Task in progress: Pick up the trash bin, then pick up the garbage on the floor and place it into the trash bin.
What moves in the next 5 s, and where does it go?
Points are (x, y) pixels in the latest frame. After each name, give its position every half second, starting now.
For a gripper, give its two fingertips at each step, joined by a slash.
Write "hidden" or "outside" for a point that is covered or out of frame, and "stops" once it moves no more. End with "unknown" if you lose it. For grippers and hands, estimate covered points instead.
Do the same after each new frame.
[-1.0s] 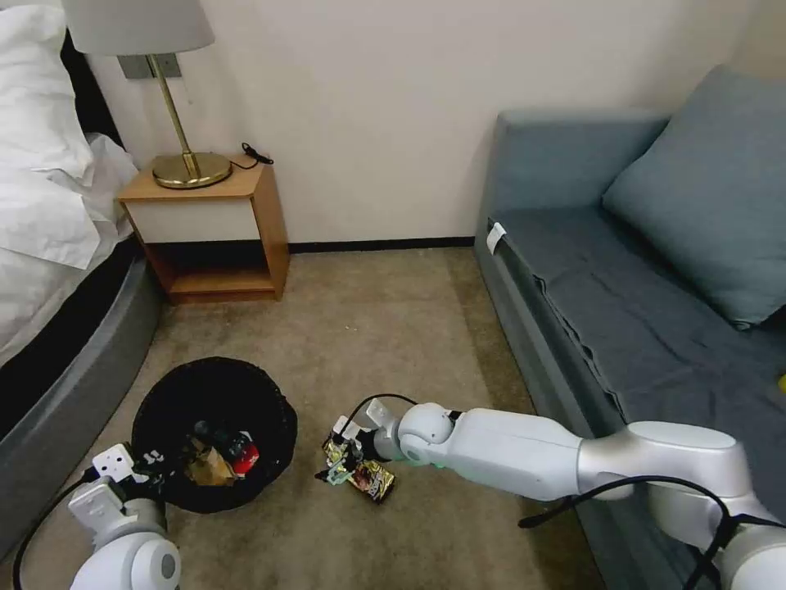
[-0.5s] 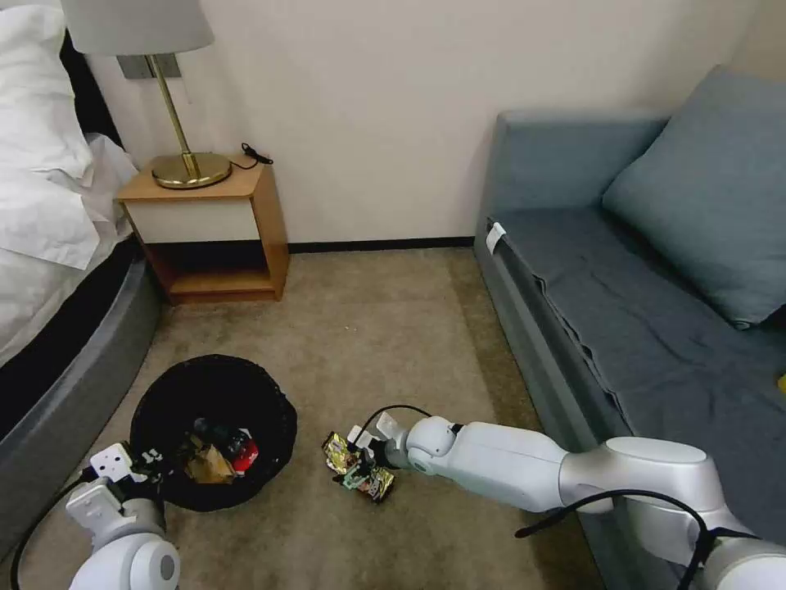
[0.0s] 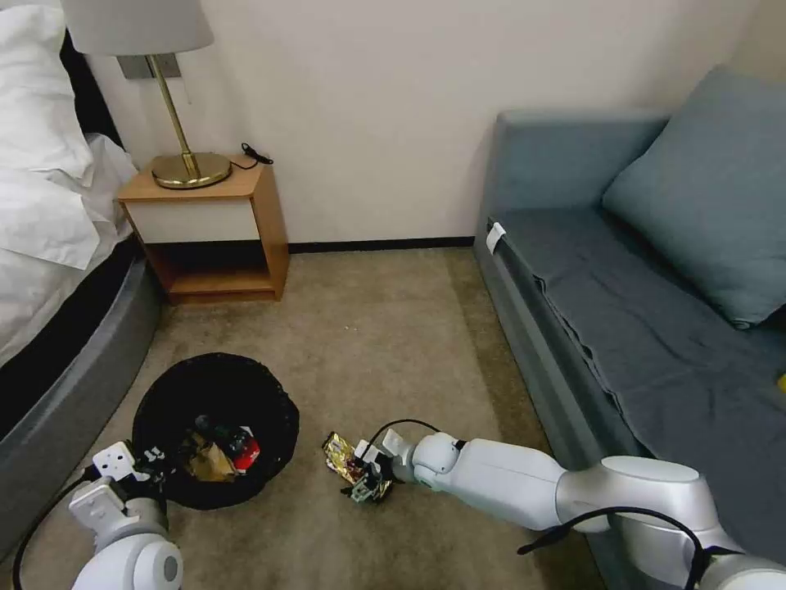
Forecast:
trash bin with black liner: (216, 431) (218, 430) (219, 427) (220, 425) (219, 425) (217, 425) (216, 425) (223, 424) (235, 426) (241, 430) (248, 434)
shiny gold snack wrapper: (359, 467) (359, 467) (358, 467) (356, 468) (357, 466) (350, 466) (348, 452) (350, 352) (223, 374) (236, 407) (248, 440)
robot's left gripper: (147, 444)/(148, 443) (149, 443)/(151, 442) (149, 439)/(151, 438) (151, 437)/(152, 436) (150, 437)/(151, 436) (149, 436)/(150, 435) (147, 436)/(149, 435) (156, 433)/(158, 432) (167, 435)/(169, 435) (173, 435)/(174, 434) (188, 452)/(190, 451)
robot's right gripper: (364, 454)/(345, 491) (370, 448)/(350, 484) (377, 449)/(358, 485) (380, 455)/(363, 492) (371, 462)/(360, 486) (363, 467)/(361, 471) (361, 458)/(361, 458) (360, 331)/(360, 331) (229, 403)/(229, 403) (242, 418)/(233, 429) (269, 352)/(238, 386)

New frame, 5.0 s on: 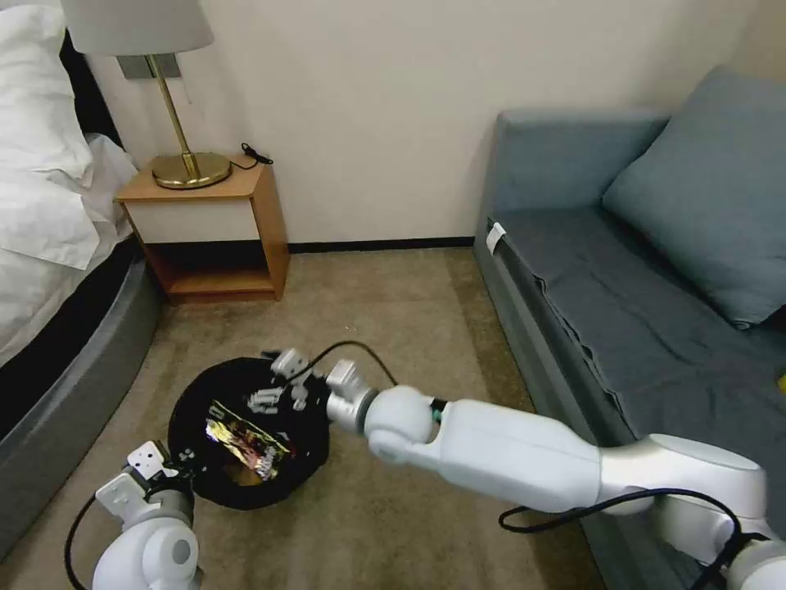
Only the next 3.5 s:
trash bin with black liner: (248, 434) (257, 445) (257, 442) (263, 441) stops
robot's left gripper: (188, 452)/(190, 451) (199, 478)/(200, 477) (186, 477)/(200, 464) (162, 425)/(206, 401) (180, 391)/(238, 381) (198, 385)/(259, 383) (195, 385)/(257, 383) (194, 379)/(258, 377)
robot's right gripper: (269, 352)/(238, 386) (307, 331)/(267, 370) (319, 335)/(279, 371) (335, 325)/(294, 358) (470, 263)/(416, 279) (590, 307)/(517, 310) (573, 341)/(502, 341) (563, 348)/(494, 348)

